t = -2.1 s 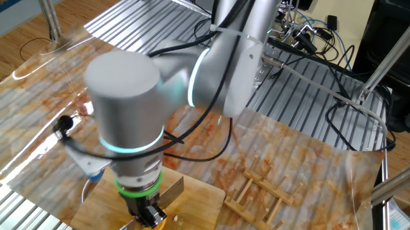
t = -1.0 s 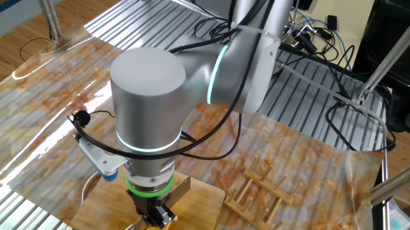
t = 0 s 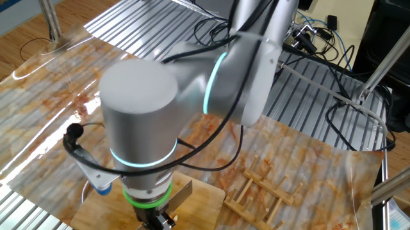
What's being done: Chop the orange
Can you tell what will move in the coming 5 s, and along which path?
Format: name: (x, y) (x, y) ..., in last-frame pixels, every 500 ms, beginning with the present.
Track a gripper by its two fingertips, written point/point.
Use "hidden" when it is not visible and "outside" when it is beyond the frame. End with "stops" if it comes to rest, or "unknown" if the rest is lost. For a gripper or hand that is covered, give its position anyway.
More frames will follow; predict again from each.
steel cleaver: (161, 217) (164, 219) (167, 220) (172, 221) (175, 224) (176, 226) (177, 227) (177, 228) (177, 228) (179, 224) (180, 224)
black robot gripper: (155, 222)/(159, 225) (158, 224)/(162, 228) (161, 225)/(165, 228) (165, 226)/(169, 229) (167, 228)/(171, 229) (168, 229)/(172, 229) (168, 229)/(172, 229) (168, 229)/(172, 229) (168, 229)/(172, 229) (173, 229)/(177, 229) (173, 229)/(177, 229)

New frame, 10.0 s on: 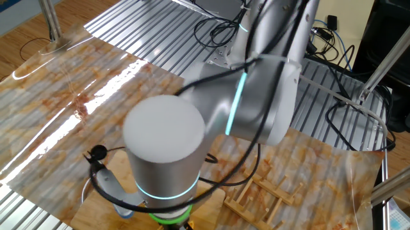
steel cleaver: (184, 224) (183, 222) (179, 214) (168, 206) (156, 200) (143, 195) (153, 188) (179, 185) (218, 169) (225, 167) (228, 167)
black robot gripper: (177, 229)/(181, 229) (176, 229)/(180, 229) (175, 221)/(179, 224) (165, 212)/(169, 216) (153, 206)/(157, 209) (141, 201)/(145, 204) (149, 194)/(153, 197) (176, 193)/(180, 196) (216, 178)/(220, 181) (224, 175)/(228, 179) (227, 175)/(231, 178)

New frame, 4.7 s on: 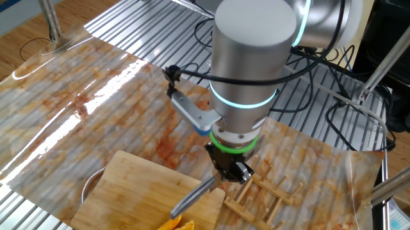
steel cleaver: (228, 166) (228, 168) (228, 169) (234, 169) (247, 168) (254, 170) (256, 175) (253, 180) (250, 184) (250, 188) (252, 191)
black robot gripper: (227, 174)/(231, 178) (227, 175)/(231, 178) (227, 176)/(231, 179) (233, 177)/(237, 180) (245, 177)/(250, 180) (252, 179)/(256, 181) (253, 183)/(258, 185) (251, 187)/(255, 189) (248, 190)/(253, 192) (244, 190)/(254, 196) (239, 186)/(258, 198)

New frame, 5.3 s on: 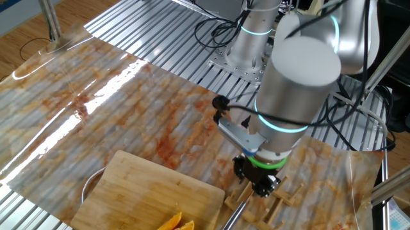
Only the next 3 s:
steel cleaver: (252, 191) (249, 191) (246, 191) (243, 190) stops
black robot gripper: (240, 181)/(259, 194) (232, 180)/(249, 191) (221, 178)/(238, 187) (210, 176)/(226, 184) (192, 183)/(206, 190) (178, 188)/(192, 194) (172, 192)/(179, 194)

